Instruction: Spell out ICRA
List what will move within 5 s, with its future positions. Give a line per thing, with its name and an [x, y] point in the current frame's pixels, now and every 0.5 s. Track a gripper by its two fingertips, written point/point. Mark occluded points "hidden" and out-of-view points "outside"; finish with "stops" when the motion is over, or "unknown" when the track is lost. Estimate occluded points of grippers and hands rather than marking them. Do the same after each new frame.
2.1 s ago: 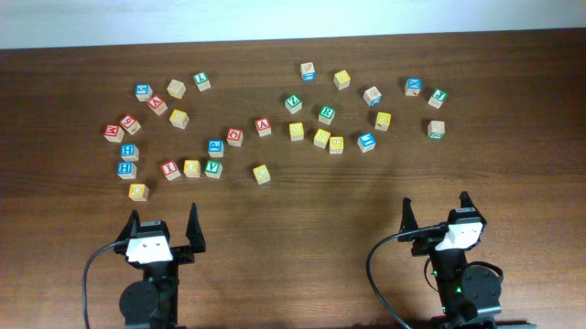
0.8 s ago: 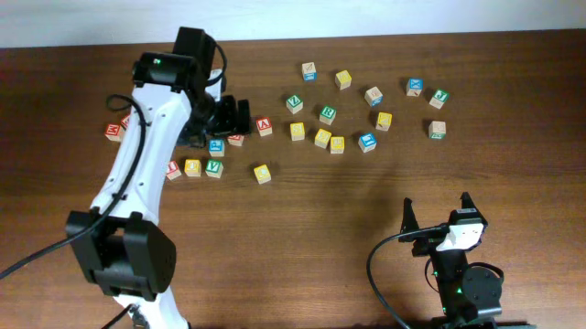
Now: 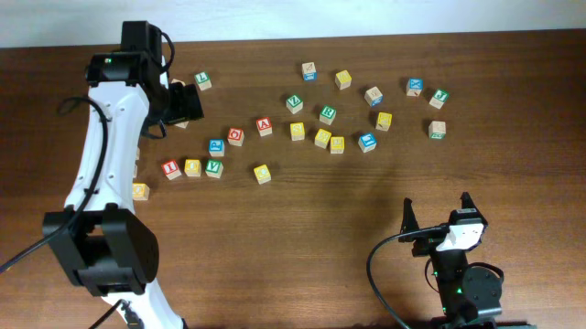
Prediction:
red letter I block: [170, 170] [170, 170] [170, 170] [170, 170] [170, 170] [170, 170] [170, 170] [170, 170] [171, 171] [205, 189] [244, 209]
robot's left gripper: [150, 125]/[195, 113] [180, 141]/[223, 133] [197, 150]/[240, 144] [165, 166]/[211, 158] [138, 175]/[176, 158] [154, 174]/[178, 160] [159, 169]/[177, 160] [161, 176]/[178, 167] [160, 171]/[171, 165] [171, 155]/[179, 151] [244, 220]/[251, 219]

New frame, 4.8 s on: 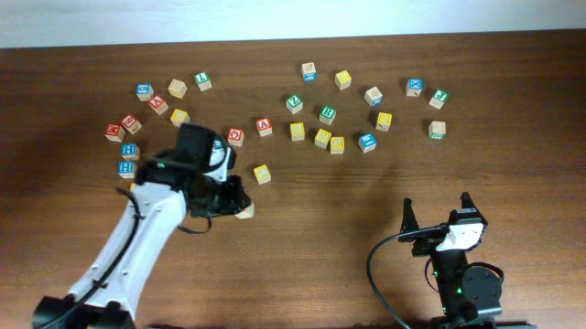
red letter I block: [244, 209] hidden [248, 226] stops
yellow letter C block: [262, 174] [262, 174] [262, 174] hidden hidden hidden hidden [277, 218] stops
robot's left gripper: [236, 203]/[244, 202] [237, 224]/[247, 223] [239, 220]/[252, 219] [252, 163]/[278, 157] [249, 174]/[265, 167] [257, 172]/[266, 169] [276, 217]/[285, 216] [269, 215]/[283, 213] [269, 216]/[286, 215] [213, 154]/[258, 144] [114, 176]/[154, 147]
robot's right gripper: [407, 199]/[455, 195] [407, 199]/[455, 195] [407, 199]/[455, 195] [407, 199]/[455, 195] [407, 199]/[455, 195] [407, 199]/[455, 195] [407, 199]/[455, 195] [407, 199]/[455, 195] [407, 199]/[455, 195] [407, 199]/[455, 195] [391, 204]/[433, 193]

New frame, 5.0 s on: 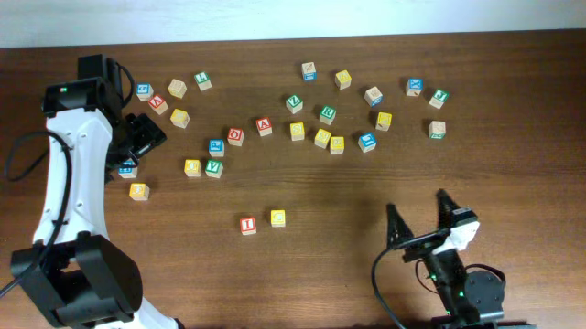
green letter R block: [327, 115] [327, 115] [327, 115] hidden hidden hidden [302, 214] stops
robot's right gripper: [391, 204]/[433, 193] [393, 202]/[440, 168] [333, 99]/[374, 83] [312, 104]/[338, 112] [323, 115]/[331, 117] [318, 198]/[328, 196] [292, 212]/[304, 210] [293, 218]/[307, 217] [242, 126]/[281, 108] [251, 129]/[275, 119] [259, 129]/[268, 125]

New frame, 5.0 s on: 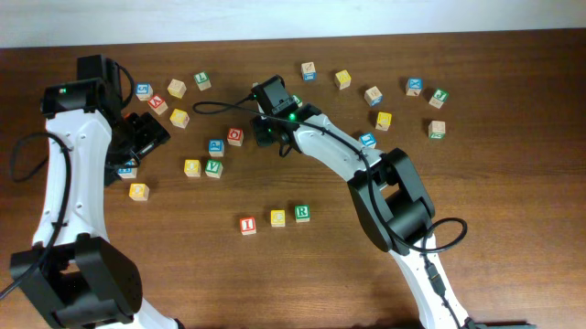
yellow letter block: hidden [299, 132] hidden hidden hidden hidden hidden hidden hidden [317, 126] [317, 126]
robot's right gripper: [259, 129]/[268, 125] [312, 135]/[323, 132] [280, 140]/[300, 137] [272, 149]/[295, 150] [287, 149]/[298, 147] [282, 145]/[299, 138] [269, 130]/[287, 115] [280, 149]/[294, 137] [291, 134]/[298, 129] [298, 141]/[305, 134] [271, 137]/[293, 117]

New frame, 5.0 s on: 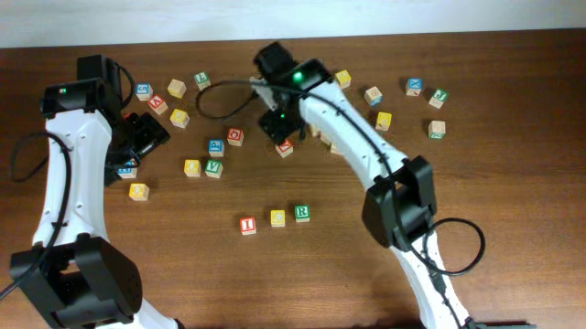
red letter A block: [284, 147] [295, 162] [302, 180] [302, 180] [307, 176] [325, 160] [316, 162] [316, 166] hidden hidden hidden
robot's right gripper: [271, 137]/[293, 117] [290, 152]/[290, 152] [295, 184]/[318, 174] [293, 187]/[307, 180] [296, 186]/[305, 181] [316, 157]/[324, 159] [303, 153]/[331, 168] [298, 171]/[316, 156] [313, 175]/[325, 162] [313, 177]/[324, 165] [326, 187]/[334, 182]

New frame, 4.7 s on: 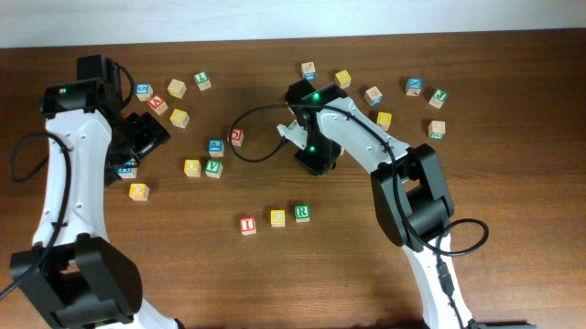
red letter I block: [248, 226] [248, 226] [248, 226] [248, 226] [248, 226] [248, 226] [250, 226] [257, 223] [266, 224] stops
red letter A block: hidden hidden hidden [325, 212] [325, 212] [325, 212] [325, 212] [324, 212] [319, 211] [313, 213] [309, 214]
robot's left gripper: [122, 176]/[160, 145] [122, 176]/[160, 145] [122, 176]/[160, 145] [122, 176]/[160, 145] [162, 167]/[202, 142] [212, 196]/[212, 196] [238, 231]/[238, 231] [246, 225]/[246, 225] [258, 219]/[258, 219] [258, 218]/[258, 218] [233, 215]/[233, 215]
robot's right gripper: [314, 173]/[321, 166] [327, 198]/[334, 196] [315, 219]/[330, 216] [400, 139]/[431, 145] [434, 127]/[482, 147] [381, 178]/[381, 178] [340, 199]/[341, 199] [335, 214]/[336, 214] [329, 210]/[330, 210] [320, 212]/[321, 212] [318, 214]/[321, 215]

